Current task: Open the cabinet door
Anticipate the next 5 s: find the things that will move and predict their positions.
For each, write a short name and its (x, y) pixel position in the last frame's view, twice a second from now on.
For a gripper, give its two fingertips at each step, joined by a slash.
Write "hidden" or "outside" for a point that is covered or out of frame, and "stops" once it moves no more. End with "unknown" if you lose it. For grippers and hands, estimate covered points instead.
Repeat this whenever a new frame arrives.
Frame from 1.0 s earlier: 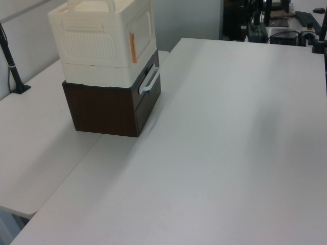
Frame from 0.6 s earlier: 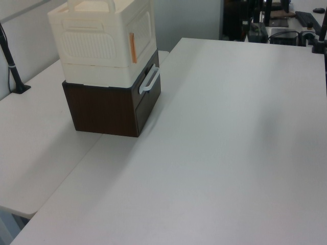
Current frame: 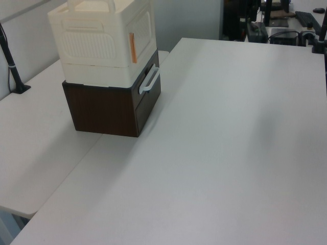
cream cabinet door with orange handle: (141, 35) (141, 35) (141, 35) (141, 35) (140, 35) (140, 35) (141, 35) (145, 35) (160, 35) (177, 29) (183, 26)
gripper: (254, 21)/(245, 28) (231, 26)/(221, 33) (194, 37)/(187, 45) (157, 41)/(148, 50) (143, 42)/(135, 50) (135, 42)/(131, 47) (134, 44)/(132, 45) (144, 44)/(142, 46) (179, 41)/(176, 43) (225, 25)/(214, 34) (249, 25)/(238, 35)

